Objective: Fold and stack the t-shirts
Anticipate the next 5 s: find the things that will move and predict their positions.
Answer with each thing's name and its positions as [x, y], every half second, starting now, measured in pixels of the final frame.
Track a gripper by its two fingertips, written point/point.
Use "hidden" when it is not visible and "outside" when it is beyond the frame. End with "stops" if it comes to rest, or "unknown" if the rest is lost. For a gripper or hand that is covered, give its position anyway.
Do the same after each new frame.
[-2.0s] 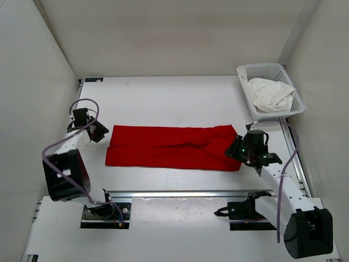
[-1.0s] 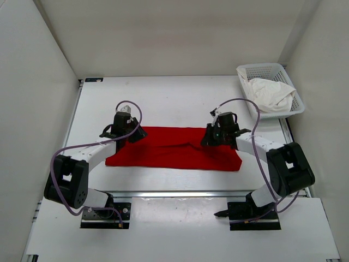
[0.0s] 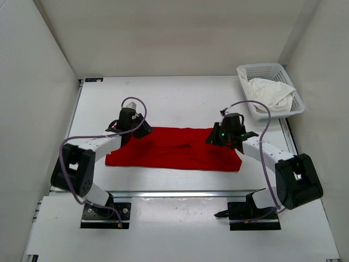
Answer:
red t-shirt: [174, 148] [172, 141] [167, 130] [166, 130] [164, 128] [161, 126] [159, 125] [166, 126] [184, 130] [187, 130] [186, 134]
robot's left gripper: [150, 131]/[153, 130] [133, 144]/[135, 141] [139, 138]/[143, 135] [147, 139]/[150, 138] [153, 141]/[156, 140] [151, 138]/[155, 137] [141, 130]/[146, 129] [143, 131]/[147, 130] [154, 155]/[159, 155] [158, 173]/[164, 173] [165, 177]/[165, 177]
robot's right gripper: [205, 142]/[206, 142] [208, 129]/[209, 129] [189, 99]/[191, 99] [201, 106]/[203, 106] [212, 123]/[213, 123] [203, 107]/[205, 107] [161, 152]/[167, 152] [162, 149]/[163, 149] [206, 152]/[212, 154] [207, 174]/[212, 176] [207, 182]/[208, 182]

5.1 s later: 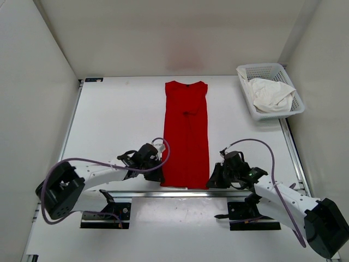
red t-shirt: [186, 135] [185, 127] [185, 119] stops
robot's left gripper: [164, 181]/[164, 181] [167, 147]/[167, 147] [166, 122]/[166, 122] [159, 119]/[166, 117] [171, 140]/[175, 139] [168, 145]/[171, 145] [164, 147]/[168, 146] [159, 150]/[162, 149] [155, 154]/[160, 152] [156, 150]/[161, 148] [157, 146]/[160, 145]
robot's right gripper: [206, 186]/[208, 186] [209, 147]/[211, 148] [206, 120]/[208, 121] [206, 119]/[210, 121] [190, 125]/[191, 125] [185, 128]/[187, 128] [192, 107]/[193, 107] [171, 122]/[172, 122] [164, 119]/[165, 119] [172, 116]/[176, 116] [202, 152]/[208, 154]

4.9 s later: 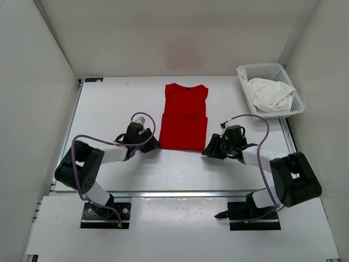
red t-shirt: [184, 118] [184, 118] [184, 123] [184, 125] [185, 123] [181, 116] [178, 115] [148, 106] [117, 96] [99, 91] [98, 91]
robot's left gripper: [157, 147]/[160, 145] [158, 145]/[159, 145] [159, 152]/[159, 152] [152, 164]/[152, 164] [162, 113]/[162, 113] [152, 104]/[157, 101] [151, 123]/[159, 118] [166, 116]/[166, 116] [96, 105]/[96, 105] [96, 104]/[96, 104] [90, 113]/[93, 101]
robot's right gripper: [202, 152]/[208, 154] [201, 148]/[204, 150] [202, 155]/[203, 155] [200, 171]/[202, 171] [204, 110]/[206, 111] [195, 96]/[199, 98] [199, 105]/[205, 107] [196, 122]/[202, 124] [191, 137]/[197, 137] [189, 144]/[195, 144] [190, 140]/[194, 140]

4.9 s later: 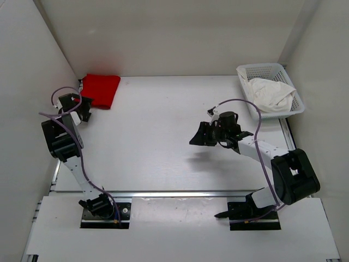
white t-shirt: [269, 94] [269, 94] [269, 94] [269, 94] [266, 89] [214, 91] [180, 119] [180, 110] [183, 110] [183, 127] [183, 134]
robot's left gripper: [91, 112]/[93, 100] [126, 101]/[128, 98] [176, 144]/[182, 143] [170, 159]/[177, 159] [174, 152]/[180, 152] [158, 132]/[163, 130] [137, 127]/[143, 123] [153, 135]/[159, 132] [141, 117]/[147, 114] [126, 129]/[132, 125] [159, 145]/[167, 143]
robot's right gripper: [189, 143]/[196, 143] [204, 105]/[205, 105] [257, 88]/[262, 91] [250, 90]/[253, 92] [259, 78]/[261, 79] [217, 32]/[219, 31] [196, 58]/[198, 57] [197, 58]/[199, 58] [182, 23]/[185, 22] [146, 121]/[150, 119] [209, 116]/[211, 116]

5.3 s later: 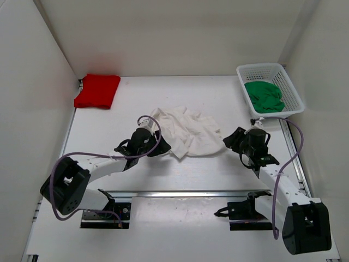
white t-shirt: [183, 133] [184, 133] [180, 131] [181, 128] [190, 134] [192, 131] [191, 126] stops
robot's left gripper: [162, 149]/[170, 147] [168, 143]/[171, 142] [166, 133]/[166, 133] [134, 107]/[134, 107] [124, 116]/[124, 116] [127, 126]/[127, 126] [119, 116]/[123, 111] [121, 145]/[124, 140] [121, 145]/[123, 141] [122, 139]/[122, 139] [132, 126]/[132, 126]
robot's right gripper: [225, 139]/[231, 142] [227, 144]/[235, 150] [223, 138]/[224, 139] [218, 105]/[220, 105] [233, 90]/[234, 91] [208, 69]/[214, 71] [212, 122]/[214, 122] [209, 147]/[211, 148] [211, 147]/[214, 147] [217, 146]/[222, 147] [236, 158]/[243, 162]

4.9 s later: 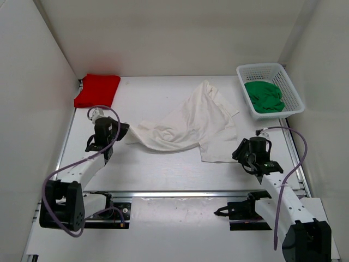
white t-shirt: [192, 126] [194, 126] [193, 124] [185, 113] [196, 108] [180, 100] [169, 97] [167, 100] [172, 120] stops
robot's left gripper: [128, 125]/[128, 125] [139, 131]/[139, 131] [140, 131]/[140, 131] [113, 66]/[113, 66] [87, 49]/[87, 49] [121, 78]/[121, 78] [88, 31]/[88, 31] [102, 93]/[102, 93] [110, 140]/[110, 140] [114, 146]/[114, 146] [112, 135]/[112, 135]
robot's right gripper: [234, 154]/[241, 158] [238, 160]/[244, 163] [235, 159]/[236, 160] [248, 74]/[251, 74] [261, 11]/[264, 11] [230, 48]/[232, 48] outside [233, 88]/[235, 87] [224, 154]/[225, 154] [226, 155]/[228, 156] [228, 127]/[230, 127]

